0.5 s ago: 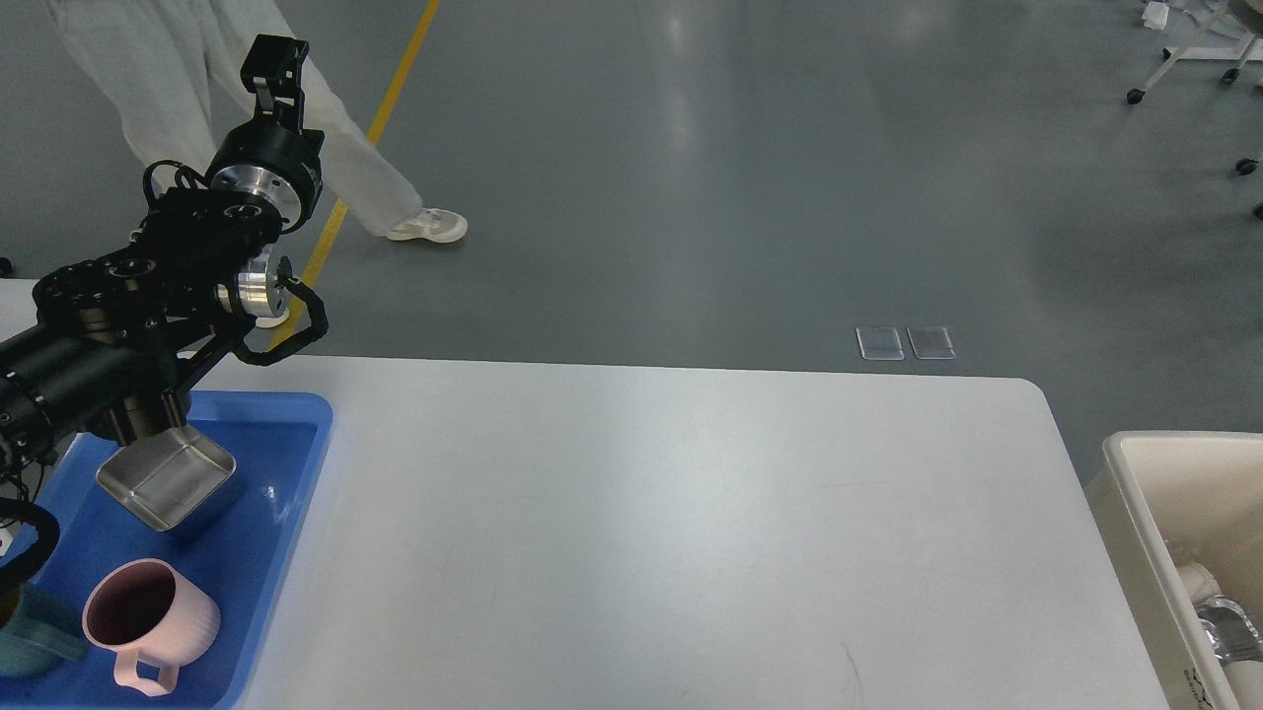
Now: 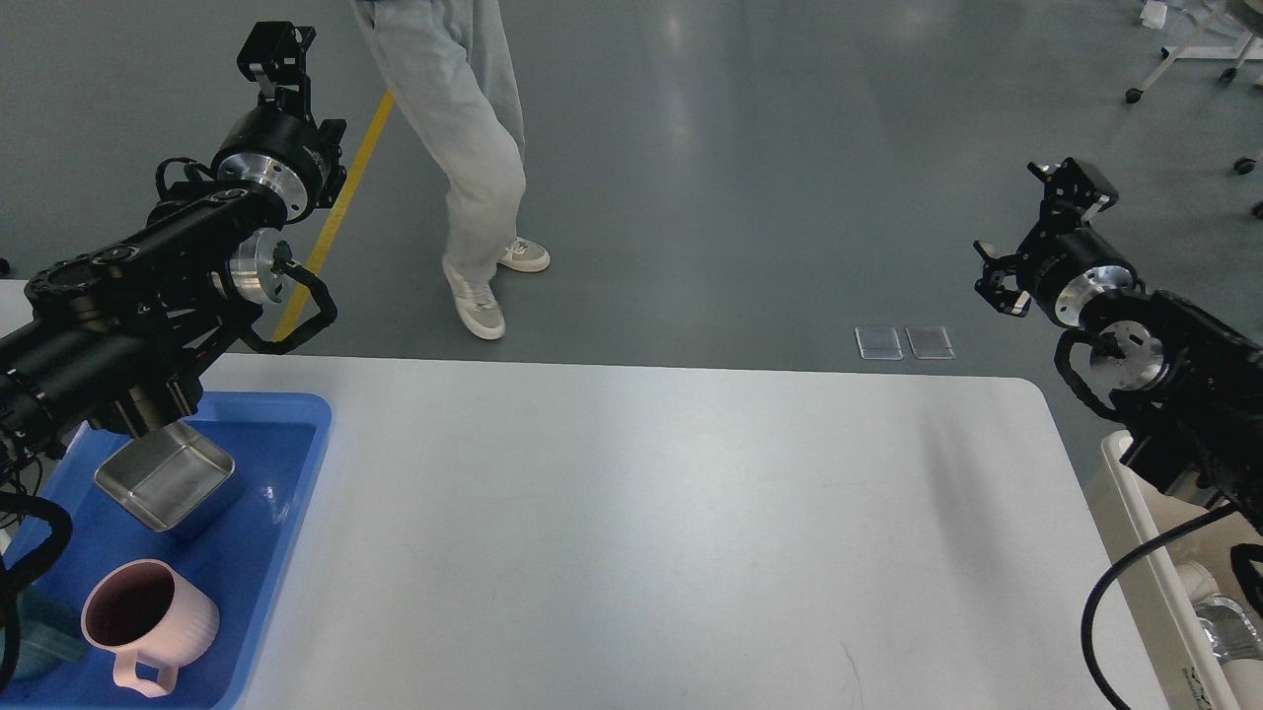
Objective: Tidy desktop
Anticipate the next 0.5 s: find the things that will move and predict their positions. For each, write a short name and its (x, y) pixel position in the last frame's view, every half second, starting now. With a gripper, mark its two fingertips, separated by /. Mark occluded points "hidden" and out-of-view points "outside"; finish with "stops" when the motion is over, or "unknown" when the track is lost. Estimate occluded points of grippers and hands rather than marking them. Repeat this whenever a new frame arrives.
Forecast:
robot's right gripper: (1012, 163)/(965, 234) (857, 129)/(818, 206)

